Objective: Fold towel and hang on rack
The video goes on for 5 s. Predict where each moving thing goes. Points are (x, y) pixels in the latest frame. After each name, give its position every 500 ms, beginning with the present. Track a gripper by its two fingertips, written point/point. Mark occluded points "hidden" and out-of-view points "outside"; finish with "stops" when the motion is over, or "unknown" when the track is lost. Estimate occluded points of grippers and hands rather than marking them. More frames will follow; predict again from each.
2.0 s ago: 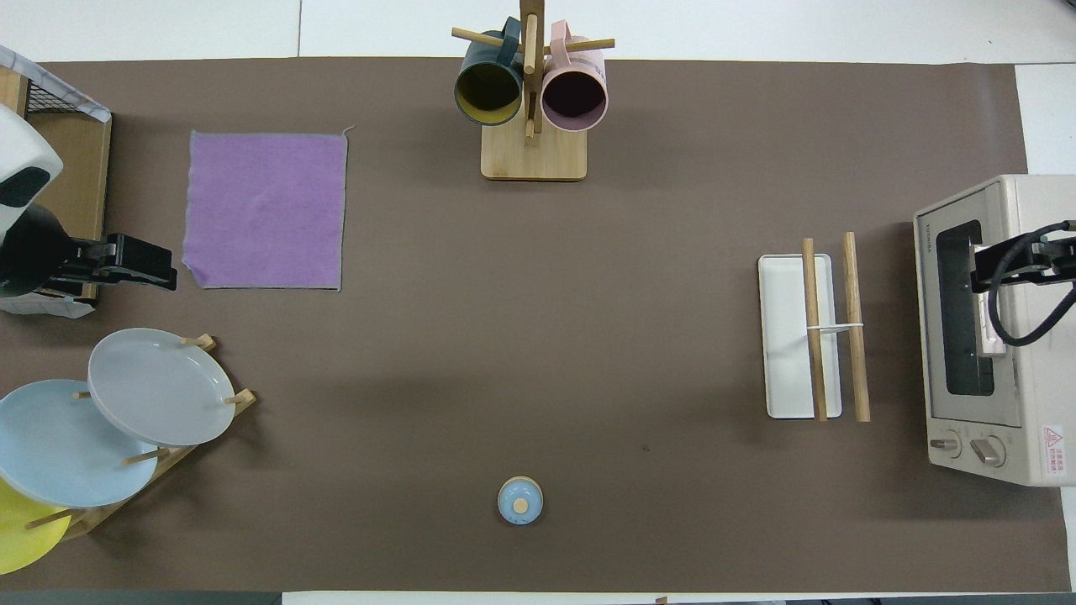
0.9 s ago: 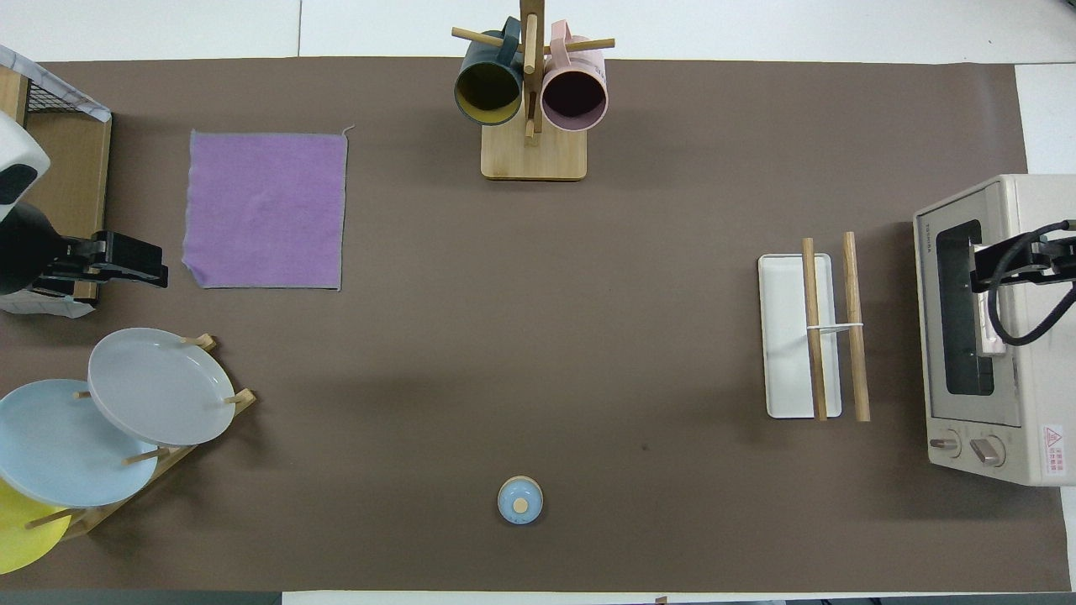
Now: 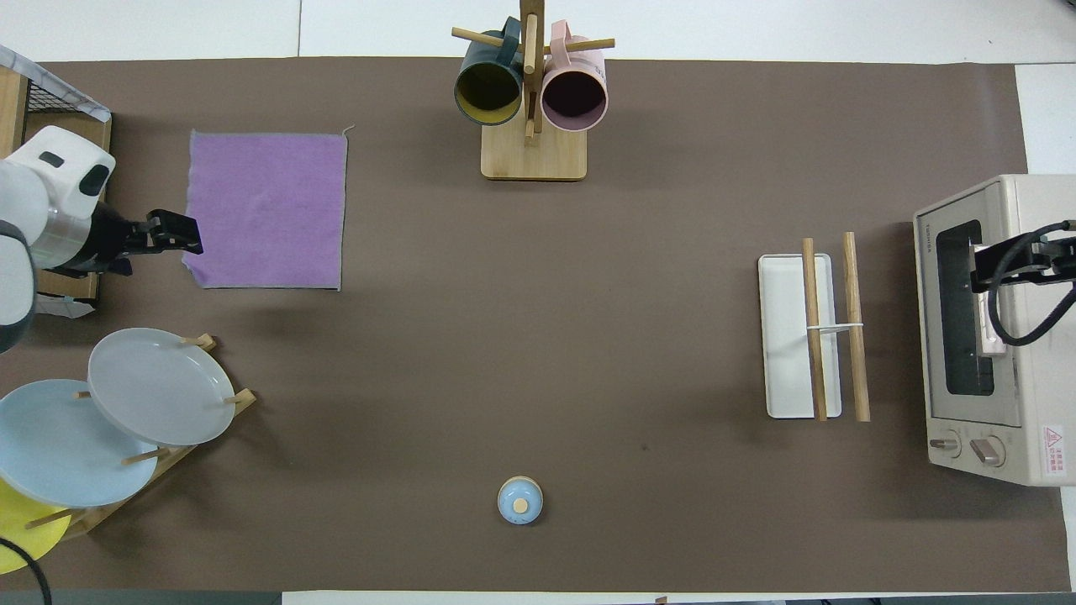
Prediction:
purple and grey towel: (266, 210) (266, 210) (266, 210) (266, 210) (266, 210) (266, 210) (266, 210) (266, 210) (287, 211) (310, 216) (311, 217)
robot's left gripper: (193, 244)/(127, 264) (204, 240)/(150, 265) (199, 248)/(159, 269) (200, 253)/(170, 269) (202, 261)/(180, 273) (196, 261)/(178, 270) (189, 263)/(182, 266) (184, 263)/(183, 263) (214, 237)/(213, 237) (335, 272)/(334, 271) (347, 276)/(327, 270)

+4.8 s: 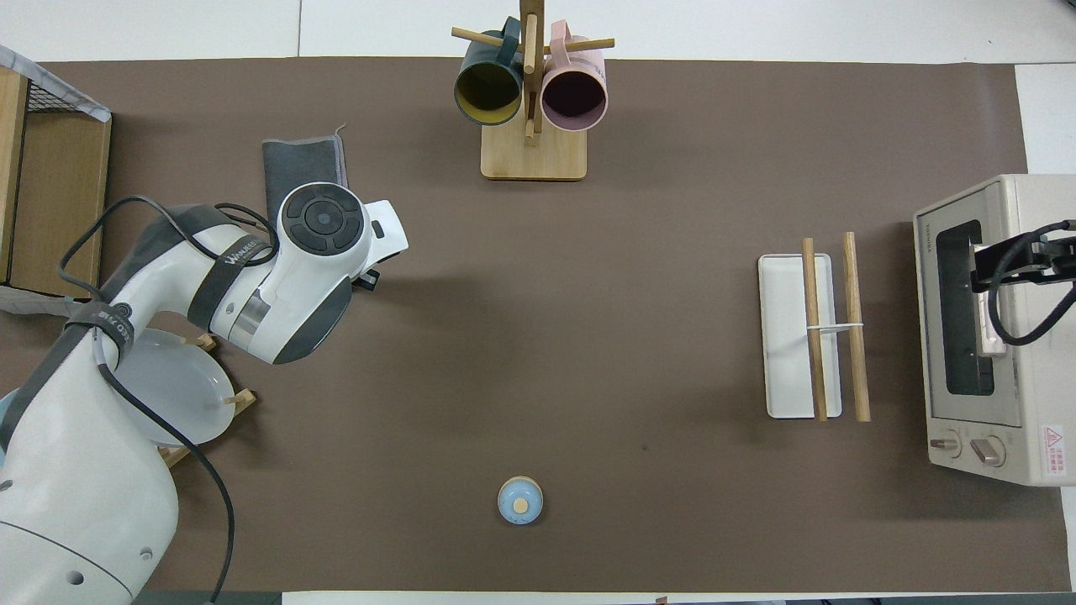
robot's left gripper: (331, 271)/(330, 271) (351, 266)/(301, 255) (294, 235)/(233, 234) (284, 240)/(234, 247) (303, 251)/(257, 259) (305, 255)/(266, 261) (303, 255)/(267, 261) (302, 251)/(269, 256) (295, 252)/(286, 253) (288, 239)/(284, 240) (279, 217)/(276, 220)
robot's right gripper: outside/(981, 281) outside/(981, 281) outside/(981, 281) outside/(981, 281) outside/(981, 281) outside/(981, 281) outside/(981, 281) outside/(981, 281) (1058, 287)/(962, 286) (991, 290)/(903, 292) (924, 301)/(848, 287)

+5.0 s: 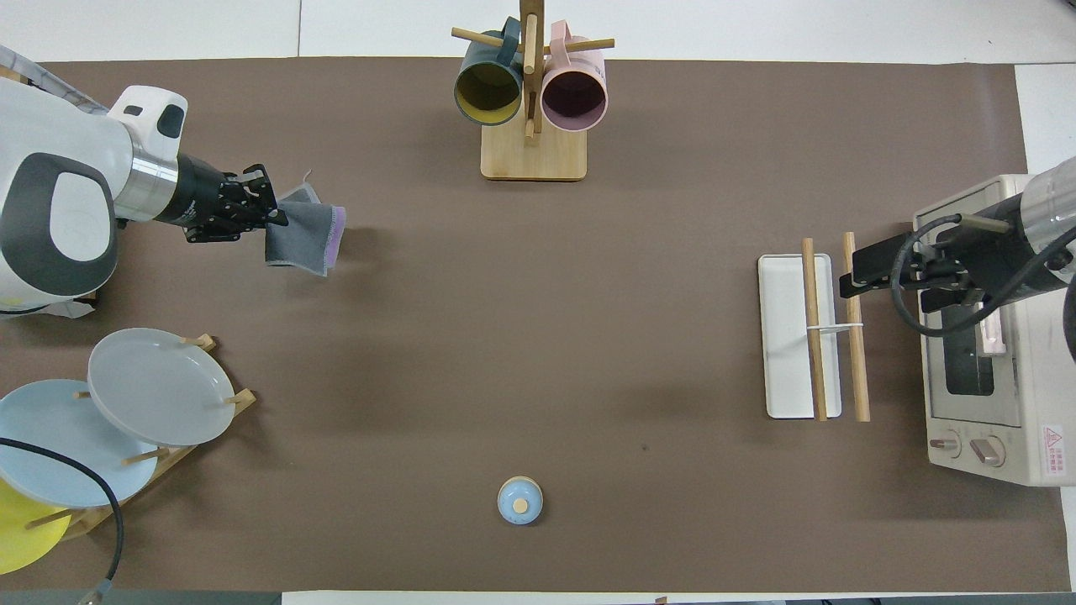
purple and grey towel: (303, 230) (338, 238) (391, 249) (456, 252) (512, 254) (542, 259) (545, 259) (545, 257) (545, 257) (545, 260) (582, 270)
robot's left gripper: (280, 217)/(276, 220) (330, 220)/(327, 225) (378, 222)/(377, 228) (440, 210)/(441, 216) (512, 227)/(515, 233) (539, 234)/(542, 240) stops
robot's right gripper: (923, 301)/(847, 287) (884, 321)/(817, 294) (863, 336)/(800, 295) (831, 347)/(782, 287) (799, 344)/(765, 273) (705, 331)/(668, 263) (657, 296)/(625, 225) (635, 262)/(611, 183) (606, 278)/(580, 202) (586, 251)/(579, 233) (581, 244)/(581, 243)

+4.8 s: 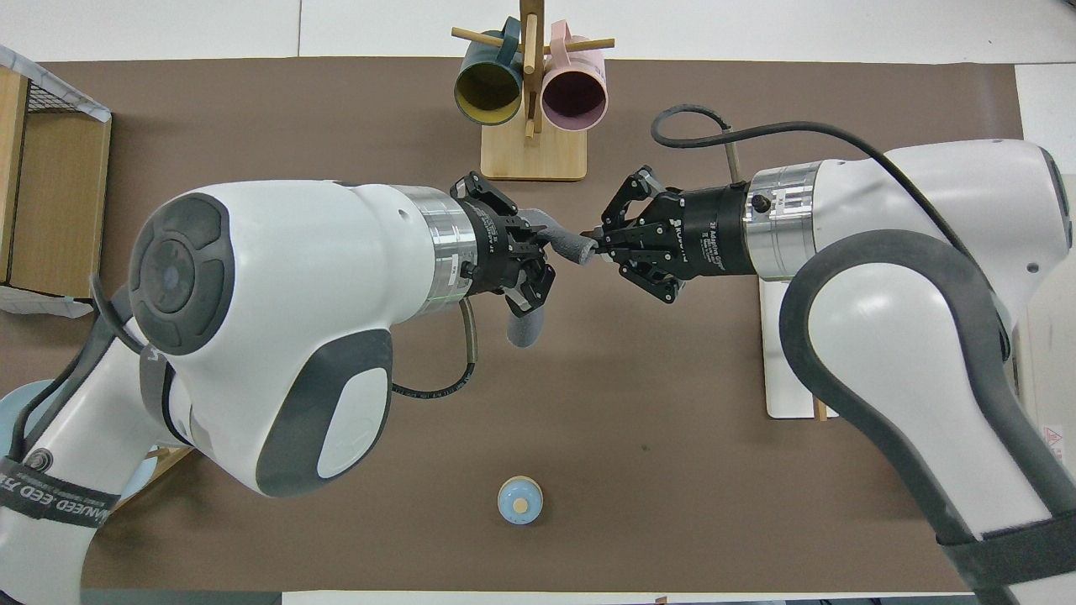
purple and grey towel: (545, 262) (630, 280) (715, 299) (794, 312) (841, 298) (847, 299) (837, 300) (821, 302) stops
robot's left gripper: (538, 232)/(541, 238) (525, 226)/(546, 266) (480, 196)/(514, 275) (372, 158)/(385, 240) (299, 161)/(278, 235) (231, 208)/(170, 252) (160, 242)/(75, 260) (130, 279)/(39, 287) (131, 262)/(41, 270) stops
robot's right gripper: (581, 244)/(581, 243) (585, 251)/(585, 249) (707, 285)/(705, 285) (860, 286)/(859, 286) (923, 280)/(921, 280) (932, 284)/(930, 284) (958, 280)/(919, 290) (990, 257)/(909, 278) (987, 256)/(898, 269) (997, 250)/(906, 261) (1011, 254)/(918, 263)

